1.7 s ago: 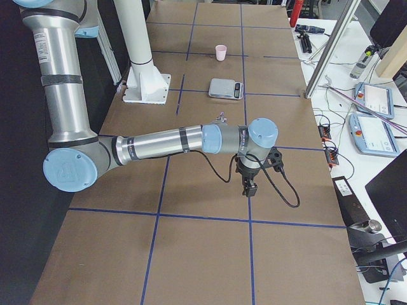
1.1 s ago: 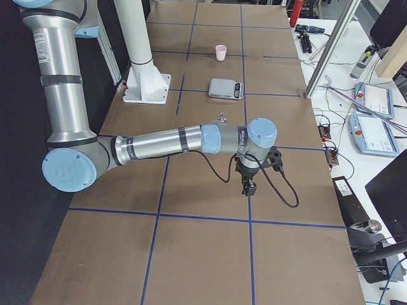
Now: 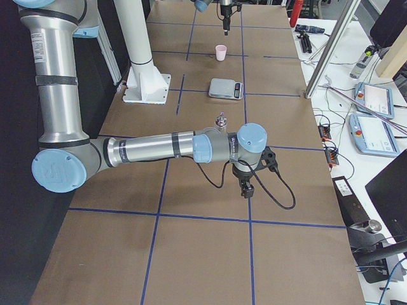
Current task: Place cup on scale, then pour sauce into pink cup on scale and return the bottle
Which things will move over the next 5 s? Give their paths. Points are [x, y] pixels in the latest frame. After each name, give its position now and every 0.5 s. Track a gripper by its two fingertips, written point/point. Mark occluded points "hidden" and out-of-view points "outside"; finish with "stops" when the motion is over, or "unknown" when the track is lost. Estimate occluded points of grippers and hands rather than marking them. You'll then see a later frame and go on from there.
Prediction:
pink cup: [221, 53] [221, 53] [221, 53] [221, 53] [223, 53] [227, 55] [229, 69] [228, 74] [226, 77] [225, 80] [225, 80]
robot's left gripper: [230, 32]/[228, 36] [225, 41]/[223, 46] [224, 45]/[222, 50] [223, 49]/[221, 53] [222, 51]/[222, 51] [227, 52]/[227, 52] [229, 67]/[229, 67] [227, 75]/[228, 76] [225, 77]/[225, 77] [224, 75]/[225, 79] [224, 65]/[225, 69]
robot's right gripper: [236, 174]/[244, 194] [233, 175]/[241, 195] [232, 176]/[240, 196] [232, 175]/[239, 196] [232, 175]/[239, 195] [232, 170]/[239, 191] [230, 167]/[237, 187] [229, 166]/[236, 186] [229, 165]/[236, 185] [228, 165]/[236, 185] [230, 160]/[238, 179]

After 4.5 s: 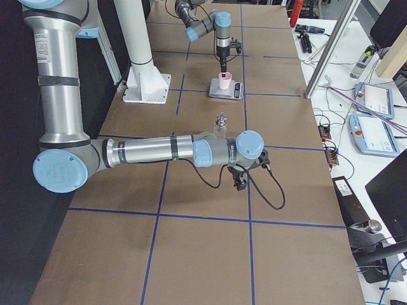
robot's left gripper: [224, 74]/[224, 78] [224, 64]/[225, 68] [224, 60]/[224, 63] [224, 58]/[224, 61] [223, 53]/[224, 56] [224, 51]/[224, 54] stops
robot's right gripper: [228, 165]/[236, 184] [230, 159]/[238, 178] [217, 150]/[225, 167] [202, 136]/[209, 153] [202, 127]/[205, 142] [205, 127]/[207, 141] [210, 125]/[212, 138] [217, 125]/[217, 138] [220, 126]/[220, 139] [222, 127]/[221, 140] [222, 129]/[222, 142]

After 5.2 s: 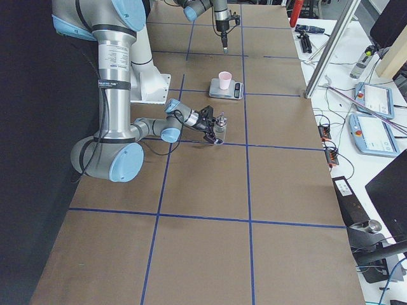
clear glass sauce bottle: [220, 130] [220, 130] [220, 127] [222, 115] [225, 97] [225, 91] stops
robot's left gripper: [227, 51]/[227, 55] [227, 51]/[228, 55] [227, 51]/[228, 55] [228, 50]/[228, 54] [231, 45]/[230, 49] stops
robot's right gripper: [223, 129]/[222, 142] [223, 130]/[222, 142] [225, 131]/[224, 140] [226, 120]/[227, 128] [228, 105]/[230, 109] [227, 99]/[229, 101] [227, 99]/[230, 100] [228, 98]/[232, 99] [230, 101]/[234, 98] [230, 101]/[235, 97] [230, 101]/[235, 95]

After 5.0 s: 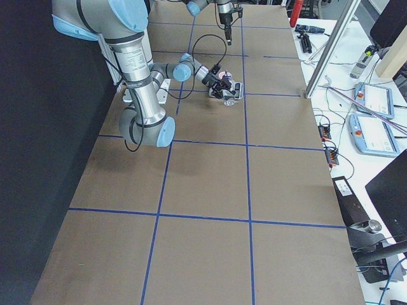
clear glass sauce bottle: [228, 91] [229, 92] [230, 92] [232, 92] [234, 88] [235, 86] [237, 85] [235, 88] [234, 89] [231, 88] [231, 92]
robot's right gripper: [230, 100]/[235, 95] [231, 101]/[236, 94] [232, 100]/[238, 93] [235, 99]/[240, 90] [237, 96]/[243, 86] [239, 94]/[244, 84] [240, 92]/[245, 81] [240, 91]/[244, 81] [237, 98]/[242, 91] [233, 96]/[238, 94] [233, 99]/[237, 102]

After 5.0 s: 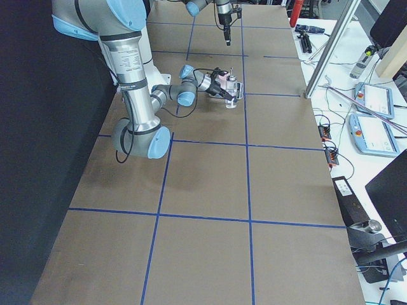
clear glass sauce bottle: [231, 91] [231, 102] [230, 113] [229, 124] [227, 126] [225, 126] [224, 127] stops
robot's right gripper: [233, 98]/[237, 101] [233, 112]/[235, 118] [232, 122]/[233, 131] [233, 126]/[232, 136] [232, 128]/[231, 138] [229, 128]/[229, 138] [228, 129]/[227, 138] [226, 129]/[225, 140] [220, 127]/[220, 141] [210, 127]/[211, 141] [202, 136]/[203, 150]

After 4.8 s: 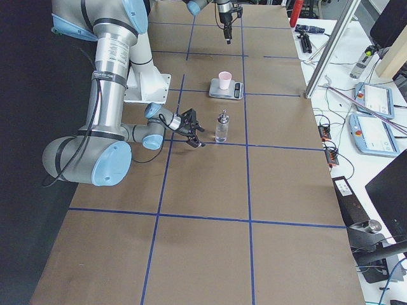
robot's left gripper: [232, 41]/[230, 45] [239, 26]/[236, 31] [246, 12]/[242, 16] [246, 1]/[242, 6] outside outside outside outside outside outside outside
robot's right gripper: [204, 132]/[205, 146] [202, 146]/[204, 159] [212, 168]/[216, 184] [226, 185]/[232, 205] [224, 189]/[231, 212] [218, 193]/[224, 217] [216, 197]/[221, 221] [218, 198]/[223, 222] [223, 190]/[227, 214] [220, 188]/[225, 211] [217, 188]/[222, 211]

